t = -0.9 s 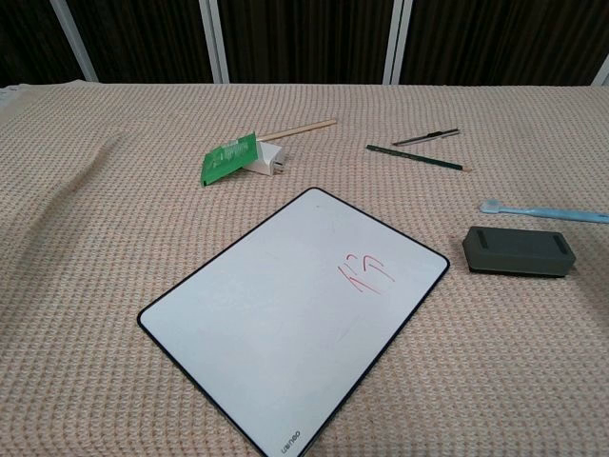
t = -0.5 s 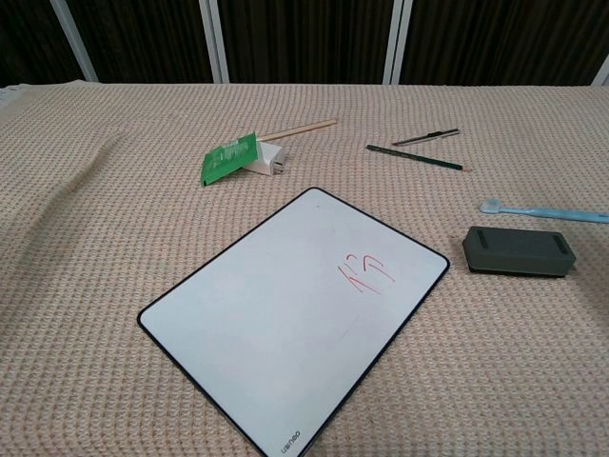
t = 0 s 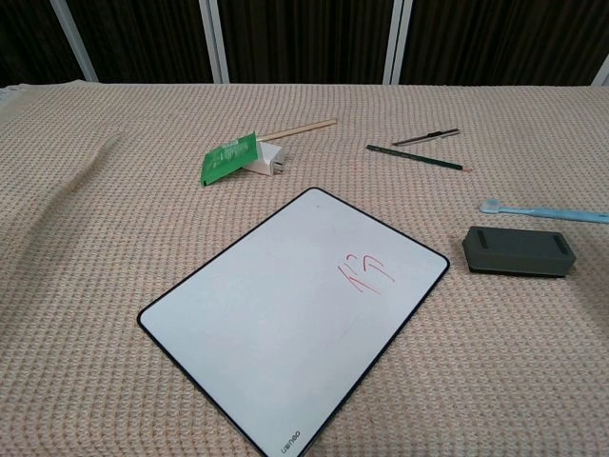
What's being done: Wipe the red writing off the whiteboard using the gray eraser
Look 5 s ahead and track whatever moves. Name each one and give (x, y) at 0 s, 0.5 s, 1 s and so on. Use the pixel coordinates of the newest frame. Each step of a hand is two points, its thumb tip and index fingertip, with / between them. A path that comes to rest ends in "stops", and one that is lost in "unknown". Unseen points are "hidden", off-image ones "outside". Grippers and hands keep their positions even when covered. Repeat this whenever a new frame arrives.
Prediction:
gray eraser: (519, 251) (519, 251) (519, 251) (519, 251) (518, 252) (507, 245) (462, 223) (371, 236) (336, 253) (358, 288) (364, 267)
five-fingered robot hand: outside (607, 244)/(578, 143) (576, 257)/(524, 158) (541, 263)/(500, 194) (518, 266)/(490, 222) (504, 260)/(482, 224) (458, 236)/(436, 202) (366, 250)/(346, 216) (332, 269)/(311, 234) (359, 308)/(333, 268) (360, 286)/(339, 247)

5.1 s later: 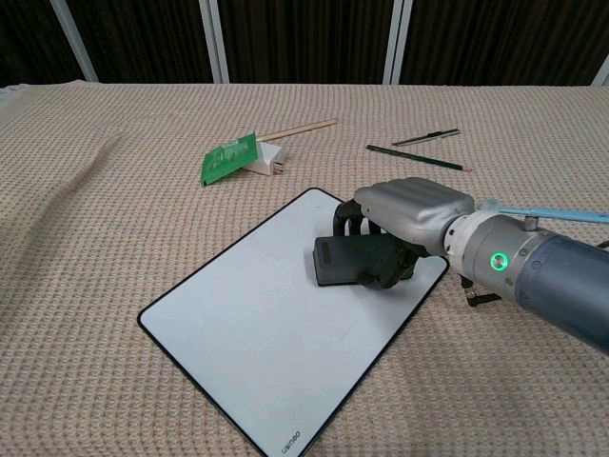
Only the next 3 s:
gray eraser: (364, 259) (393, 223) (473, 219) (502, 244) stops
five-fingered robot hand: (359, 278)/(339, 239) (387, 240)/(371, 204) (467, 235)/(446, 199) (508, 263)/(481, 225) (539, 265)/(482, 169) (596, 230)/(543, 115) outside

